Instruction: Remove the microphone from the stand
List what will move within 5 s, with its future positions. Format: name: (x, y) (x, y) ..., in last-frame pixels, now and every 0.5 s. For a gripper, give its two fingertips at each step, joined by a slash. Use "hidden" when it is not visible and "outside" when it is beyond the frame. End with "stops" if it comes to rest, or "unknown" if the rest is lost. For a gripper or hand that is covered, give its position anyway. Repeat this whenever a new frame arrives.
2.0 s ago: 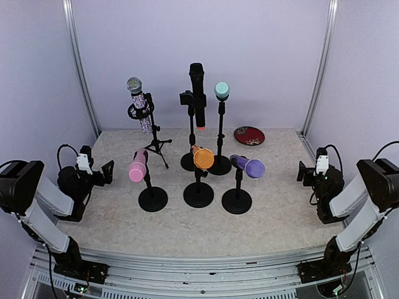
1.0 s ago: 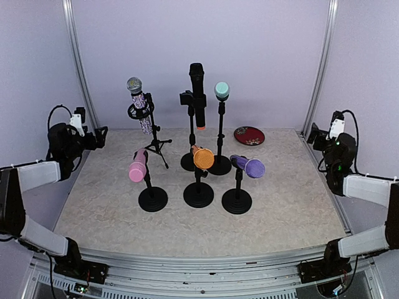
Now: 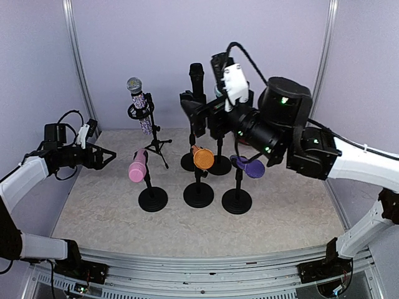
pink microphone: (138, 166) (138, 166) hidden (138, 165) hidden hidden (142, 163) (145, 162) (148, 161) (146, 148) (138, 159)
black round-base microphone stand: (150, 187) (150, 187) (150, 187) (150, 187) (148, 187) (148, 187) (149, 185) (152, 184) (153, 182) (145, 172) (146, 173)
robot's left gripper: (101, 149)/(115, 155) (105, 154)/(117, 161) (112, 158)/(122, 167) (128, 165)/(137, 177) (140, 161)/(148, 173) (145, 165)/(147, 168) (146, 163)/(148, 167) (149, 162)/(151, 166) (152, 162)/(154, 166) (139, 153)/(145, 158) (108, 150)/(117, 170)
robot's right gripper: (182, 103)/(216, 86) (121, 180)/(144, 148) (131, 179)/(147, 157) (131, 173)/(142, 158) (132, 167)/(141, 156) (131, 166)/(140, 154) (137, 168)/(146, 157) (141, 168)/(151, 156) (146, 169)/(156, 158) (148, 153)/(163, 138) (132, 164)/(144, 152)

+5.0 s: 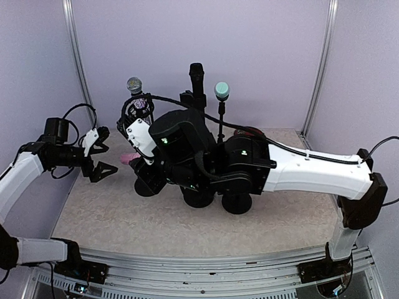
pink microphone: (138, 159) (115, 178) (112, 174) (99, 199) (83, 197) (77, 189) (70, 186) stops
black round-base microphone stand: (146, 173) (146, 173) (146, 173) (146, 173) (146, 173) (146, 173) (146, 173) (145, 174) (141, 178) (138, 181) (152, 185)
orange microphone: hidden hidden (202, 156) hidden hidden (210, 152) stops
robot's left gripper: (108, 150)/(117, 170) (107, 172)/(108, 197) (109, 179)/(110, 191) (94, 202)/(97, 210) (77, 197)/(81, 205) (72, 190)/(80, 206) (76, 194)/(83, 210) (80, 180)/(90, 199) (88, 181)/(98, 200) stops
robot's right gripper: (132, 164)/(144, 152) (109, 185)/(118, 176) (104, 182)/(119, 169) (121, 156)/(149, 138) (123, 154)/(149, 138) (135, 156)/(158, 143) (128, 155)/(148, 143) (132, 150)/(139, 146) (115, 159)/(122, 153) (103, 138)/(113, 129) (119, 138)/(129, 129)

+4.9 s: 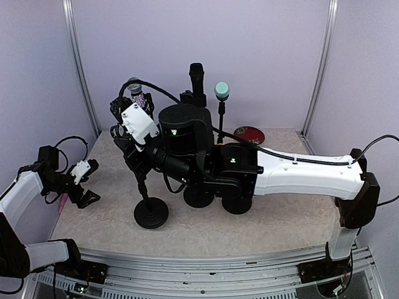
black round-base microphone stand: (142, 188) (200, 171) (244, 175) (273, 174) (285, 160) (277, 138) (277, 138) (277, 137) (277, 143) (276, 146) (276, 146)
robot's left gripper: (88, 180)/(99, 198) (88, 179)/(99, 198) (88, 176)/(99, 195) (90, 174)/(101, 193) (91, 174)/(101, 194) (92, 174)/(102, 194) stops
robot's right gripper: (116, 140)/(126, 130) (215, 55)/(224, 52) (259, 116)/(267, 111) (283, 127)/(293, 123) (295, 104)/(304, 103) (280, 96)/(288, 95) (275, 99)/(293, 97) (285, 73)/(309, 74) (286, 83)/(295, 84) (282, 96)/(298, 96) (254, 126)/(277, 119)

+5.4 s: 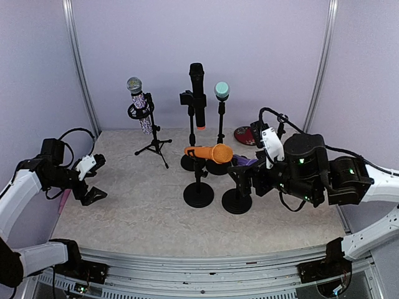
purple microphone: (249, 165) (251, 166) (249, 168) (236, 179) (202, 192) (162, 180) (145, 168) (143, 161) (133, 160) (136, 162) (140, 165)
black round-base microphone stand: (237, 191) (237, 192) (234, 193) (222, 207) (194, 221) (173, 219) (165, 210) (162, 204) (149, 197) (148, 194) (149, 191)
robot's left gripper: (96, 174)/(106, 195) (107, 171)/(116, 193) (143, 161)/(149, 181) (134, 169)/(141, 191) (124, 170)/(132, 191) (114, 166)/(123, 186) (114, 166)/(122, 185) (131, 171)/(139, 186) (127, 164)/(137, 176) (117, 154)/(131, 164) (125, 165)/(137, 179)
robot's right gripper: (230, 169)/(257, 155) (243, 174)/(270, 161) (246, 174)/(261, 167) (243, 186)/(255, 177) (200, 208)/(211, 194) (148, 184)/(163, 172) (133, 170)/(148, 159) (133, 162)/(148, 151) (123, 160)/(138, 151) (135, 170)/(148, 161) (141, 178)/(154, 168)

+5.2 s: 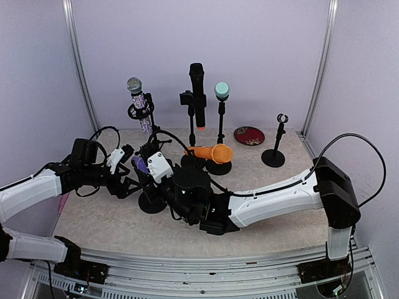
purple microphone: (142, 166) (143, 164) (148, 166) (152, 167) (156, 169) (158, 173) (156, 181) (134, 190) (126, 189) (101, 191) (78, 197)
black round-base microphone stand: (150, 190) (150, 190) (151, 185) (156, 184) (158, 185) (153, 181) (153, 181) hidden (153, 181) stops
robot's left gripper: (129, 172)/(141, 186) (141, 170)/(148, 177) (147, 168)/(149, 171) (152, 168)/(155, 171) (155, 169)/(157, 172) (150, 165)/(153, 169) (128, 162)/(137, 181) (118, 176)/(116, 205) (116, 188)/(115, 201) (96, 196)/(99, 203) (71, 197)/(74, 204)
robot's right gripper: (136, 170)/(149, 161) (135, 167)/(149, 159) (144, 175)/(157, 166) (150, 180)/(163, 170) (156, 184)/(169, 173) (155, 184)/(172, 171) (156, 190)/(172, 177) (126, 198)/(138, 186) (118, 196)/(129, 185) (121, 191)/(144, 172) (124, 166)/(151, 151)

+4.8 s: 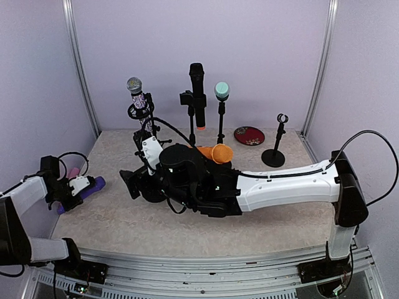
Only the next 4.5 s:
purple microphone: (82, 194) (75, 199) stops
black round-base microphone stand: (153, 181) (153, 181) (153, 181) (153, 181) (161, 202) (189, 229) (245, 210) (262, 183) (261, 162) (261, 153)
robot's left gripper: (77, 195)/(81, 202) (68, 199)/(72, 205) (66, 188)/(77, 209) (86, 185)/(96, 205) (89, 186)/(99, 206) (88, 183)/(99, 203) (88, 180)/(99, 199) stops
robot's right gripper: (122, 173)/(149, 157) (130, 171)/(155, 157) (136, 164)/(158, 150) (139, 158)/(146, 154) (138, 176)/(146, 170) (178, 205)/(186, 197) (249, 184)/(257, 180) (275, 154)/(283, 153) (262, 132)/(269, 131) (268, 126)/(274, 126)

